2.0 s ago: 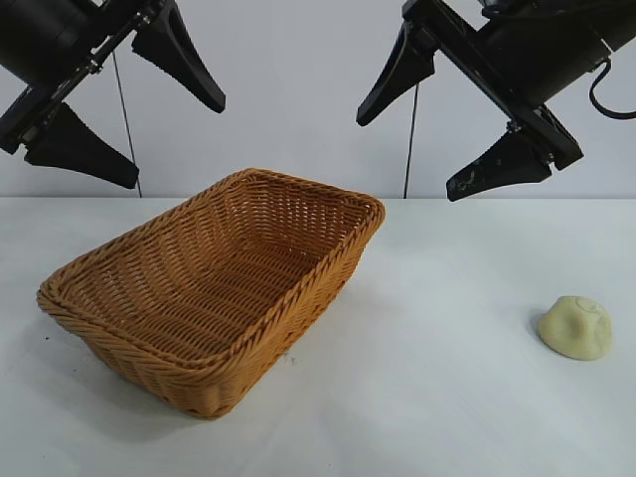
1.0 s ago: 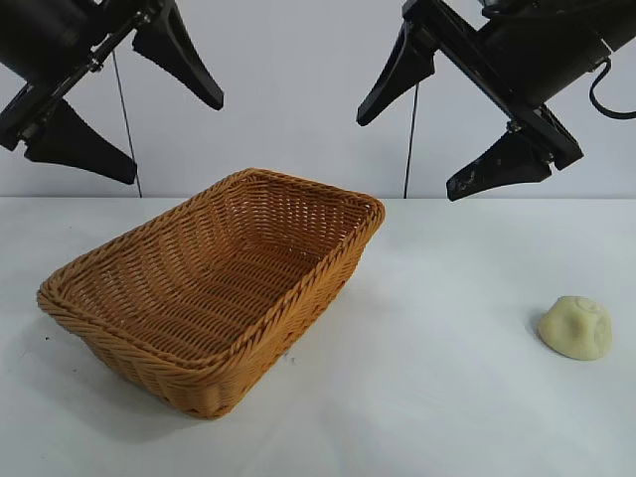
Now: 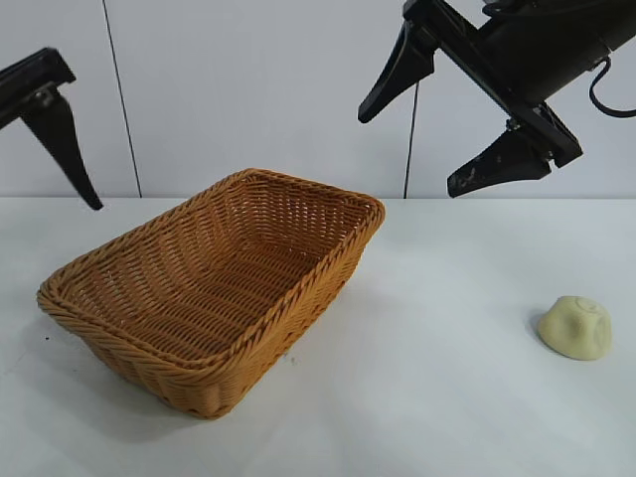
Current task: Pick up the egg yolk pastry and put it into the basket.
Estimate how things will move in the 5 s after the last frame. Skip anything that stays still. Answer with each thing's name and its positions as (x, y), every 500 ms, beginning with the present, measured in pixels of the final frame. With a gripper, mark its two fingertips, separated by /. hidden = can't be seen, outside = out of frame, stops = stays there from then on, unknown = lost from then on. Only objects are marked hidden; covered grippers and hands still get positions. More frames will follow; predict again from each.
brown wicker basket: (213, 287) (213, 287) (213, 287) (213, 287) (213, 287) (218, 287) (226, 287) (241, 246) (243, 209) (259, 211) (248, 200)
robot's left gripper: outside/(74, 221) outside/(76, 269) outside/(80, 255) (15, 311)/(92, 238) (59, 380)/(128, 313) (84, 419)/(147, 357) (117, 385)/(127, 375) (131, 294)/(141, 285) (100, 243)/(111, 236) (145, 238)/(156, 234) (141, 219)/(150, 215)
robot's right gripper: (384, 143)/(441, 191) (384, 143)/(441, 191) (384, 143)/(441, 191) (384, 143)/(441, 191) (384, 143)/(441, 190) (384, 143)/(441, 190) (384, 143)/(441, 190) (384, 143)/(441, 191) (384, 143)/(441, 191) (389, 156)/(448, 201) (386, 151)/(444, 198)

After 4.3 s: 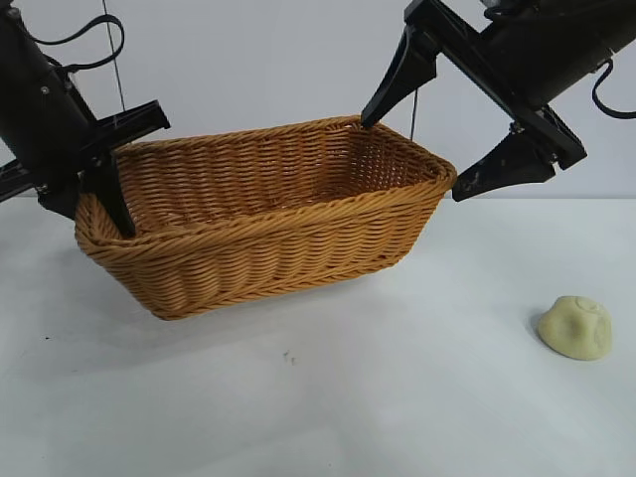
brown wicker basket: (263, 216) (252, 205) (241, 195) (260, 222) (274, 260) (278, 287) (280, 291) stops
robot's left gripper: (125, 241)/(136, 236) (152, 230)/(162, 227) (120, 214)/(130, 209) (141, 232)/(151, 229) (151, 242)/(160, 238) (157, 288)/(167, 285) (147, 300)/(185, 288) (133, 224)/(194, 205) (29, 176)/(95, 173) outside/(21, 137) outside
robot's right gripper: (386, 147)/(443, 193) (390, 159)/(449, 205) (385, 150)/(443, 197) stops

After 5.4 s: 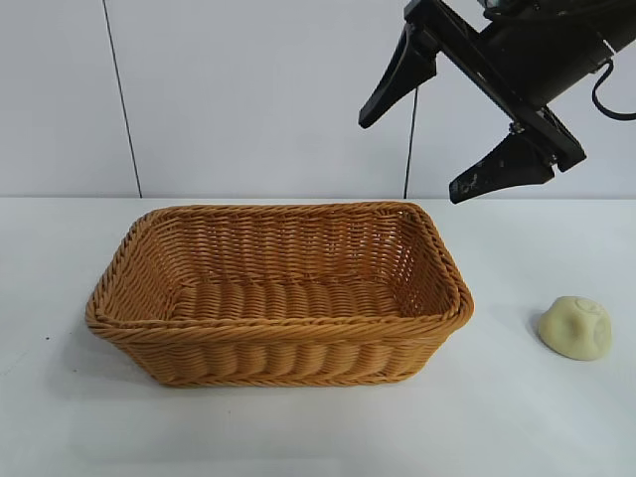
pale yellow egg yolk pastry: (575, 328) (575, 328) (575, 328) (575, 328) (575, 328) (575, 328) (577, 321) (583, 264) (560, 141) (431, 144) (296, 184)
robot's right gripper: (385, 148)/(442, 196) (385, 144)/(444, 191) (484, 159)/(558, 178) (569, 179)/outside (542, 281)/(612, 299) (544, 332)/(614, 348) (570, 340)/(598, 345) (584, 291)/(598, 294) (586, 144)/(599, 147) (418, 150)/(431, 152) (280, 183)/(294, 184)

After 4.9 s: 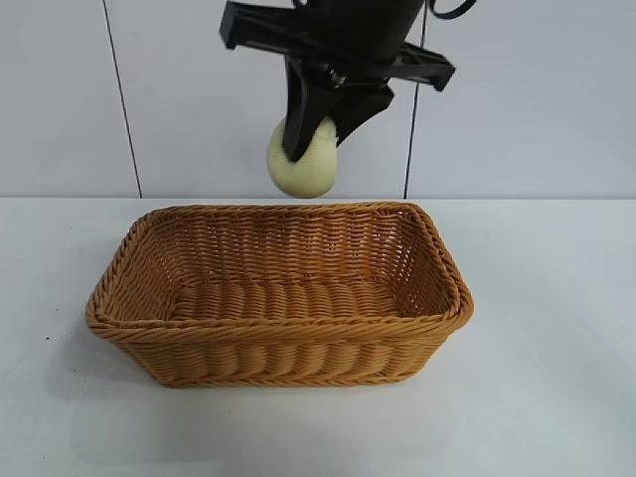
pale yellow egg yolk pastry: (302, 158) (278, 265) (272, 296) stops
robot's right gripper: (300, 159)/(314, 161) (270, 268)/(283, 268) (260, 282)/(286, 282) (250, 263)/(315, 259) (266, 156)/(331, 155) (414, 137)/(475, 136) (524, 132)/(587, 133) (572, 182)/outside outside outside outside

